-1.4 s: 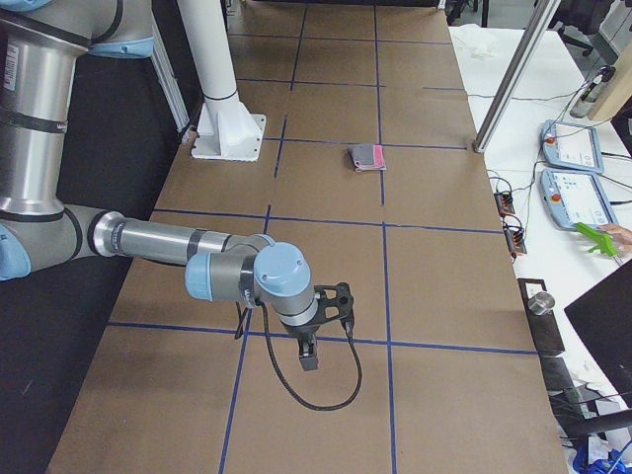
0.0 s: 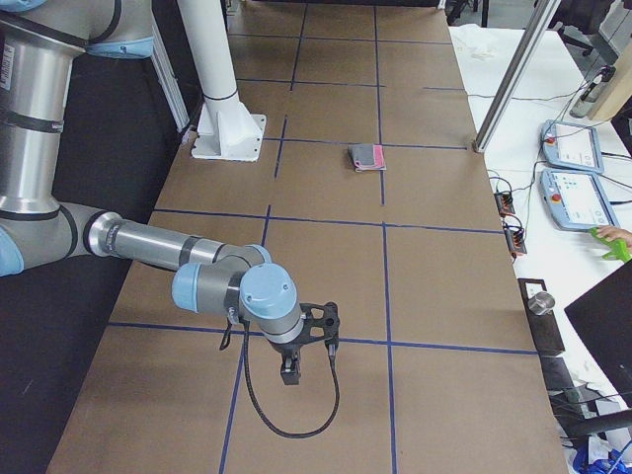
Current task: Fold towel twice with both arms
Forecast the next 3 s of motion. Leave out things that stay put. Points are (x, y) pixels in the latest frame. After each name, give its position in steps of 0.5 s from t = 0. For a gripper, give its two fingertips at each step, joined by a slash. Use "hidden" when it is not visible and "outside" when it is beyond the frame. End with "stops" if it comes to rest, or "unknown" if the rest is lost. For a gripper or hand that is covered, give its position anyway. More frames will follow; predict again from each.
robot's right gripper: (297, 334)/(296, 373) (298, 337)/(297, 377) (293, 351)/(290, 391) (302, 350)/(297, 390) (328, 327)/(329, 364) (335, 319)/(339, 354) (334, 317)/(337, 352)

